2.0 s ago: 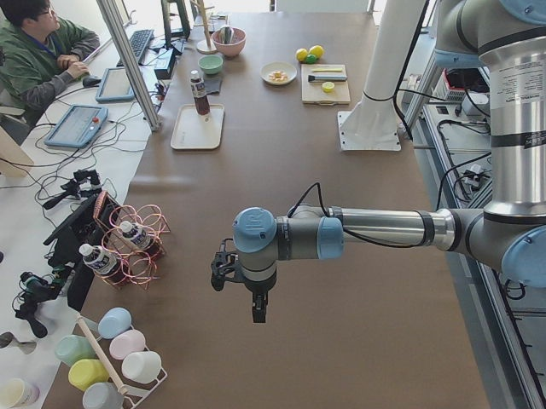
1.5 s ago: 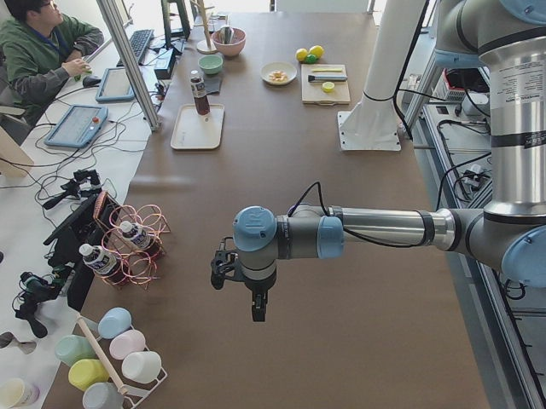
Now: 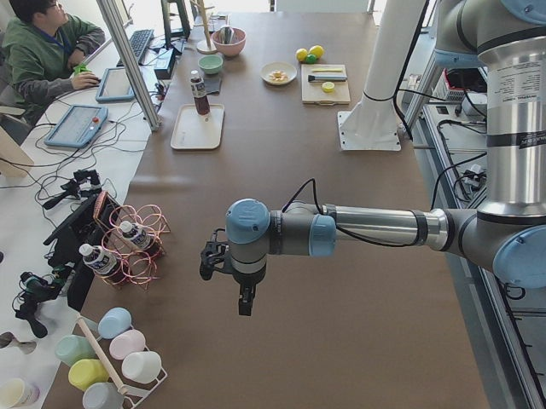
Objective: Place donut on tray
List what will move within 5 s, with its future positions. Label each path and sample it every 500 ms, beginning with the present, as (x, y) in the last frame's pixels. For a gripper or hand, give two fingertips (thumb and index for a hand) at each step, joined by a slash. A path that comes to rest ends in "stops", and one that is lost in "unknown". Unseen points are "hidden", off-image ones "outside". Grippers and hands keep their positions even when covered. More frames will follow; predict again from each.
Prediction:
cream round plate: (278, 74) (278, 74) (278, 74) (278, 74) (278, 74) (278, 74) (278, 75) (273, 83) (262, 98) (260, 113) (265, 129)
golden donut: (277, 76) (277, 76) (277, 76) (277, 76) (277, 76) (277, 77) (277, 77) (272, 87) (262, 102) (259, 117) (263, 133)
hand on the right: (90, 73)/(100, 78) (90, 74)/(100, 79) (90, 74)/(100, 79) (89, 74)/(99, 79) (85, 73)/(94, 77) (84, 73)/(91, 77) (83, 73)/(90, 77) stops
robot's left gripper: (248, 310)/(253, 278) (233, 291)/(243, 260) (221, 281)/(233, 250) (220, 264)/(232, 235) (219, 258)/(231, 230) (219, 257)/(230, 229) (218, 257)/(230, 229) (217, 255)/(228, 227) (213, 239)/(223, 211) (219, 214)/(225, 187) (230, 199)/(233, 173)
robot's right gripper: (270, 11)/(268, 4) (262, 10)/(258, 1) (258, 22)/(256, 15) (262, 51)/(262, 45) (273, 60)/(274, 57) (276, 66)/(276, 64) (276, 67)/(276, 67) (268, 71)/(268, 71) (257, 85)/(257, 84) (266, 104)/(266, 104) (274, 125)/(275, 125)

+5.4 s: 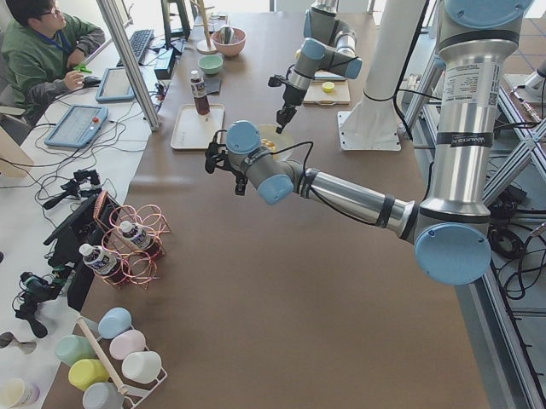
cream round plate: (270, 142) (268, 146) (267, 149) (267, 149) (267, 149) (265, 149) (260, 147) (251, 146) (220, 141) (199, 135) (194, 131)
golden donut: (266, 147) hidden hidden hidden hidden hidden hidden hidden (206, 141) (201, 138) (195, 134)
robot's left gripper: (240, 190)/(244, 169) (251, 182)/(253, 170) (256, 177)/(258, 165) (258, 175)/(260, 165) (258, 174)/(260, 167) (259, 171)/(259, 170) (258, 174)/(258, 173) (249, 172)/(249, 172) (227, 155)/(227, 155) (209, 144)/(209, 144) (202, 138)/(201, 138)
robot's right gripper: (277, 134)/(277, 134) (274, 137)/(275, 137) (274, 137)/(275, 137) (275, 137)/(275, 137) (274, 137)/(275, 137) (274, 137)/(275, 136) (271, 132)/(276, 129) (261, 113)/(268, 109) (245, 90)/(249, 83) (238, 64)/(239, 56) (245, 40)/(243, 33)

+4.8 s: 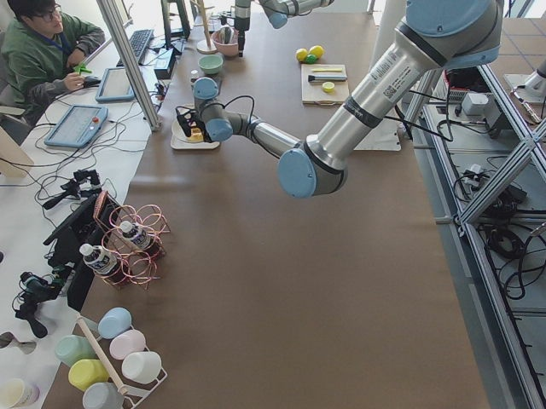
hand on the right: (78, 72)/(84, 76) (78, 72)/(84, 76) (78, 72)/(84, 76) (78, 72)/(84, 76) (78, 72)/(84, 76) (78, 72)/(84, 76) (78, 72)/(84, 76) (78, 72)/(84, 76) (81, 73)/(89, 76) (86, 73)/(96, 78) (86, 74)/(96, 78)
robot's left gripper: (203, 139)/(203, 139) (201, 139)/(201, 139) (203, 138)/(199, 125) (219, 150)/(217, 133) (229, 194)/(230, 174) (231, 256)/(237, 232) (242, 293)/(248, 264) (249, 309)/(253, 278) (251, 316)/(253, 284) stops
robot's right gripper: (241, 51)/(240, 43) (248, 31)/(246, 25) (251, 26)/(249, 19) (257, 21)/(257, 15) (264, 11)/(265, 3) stops

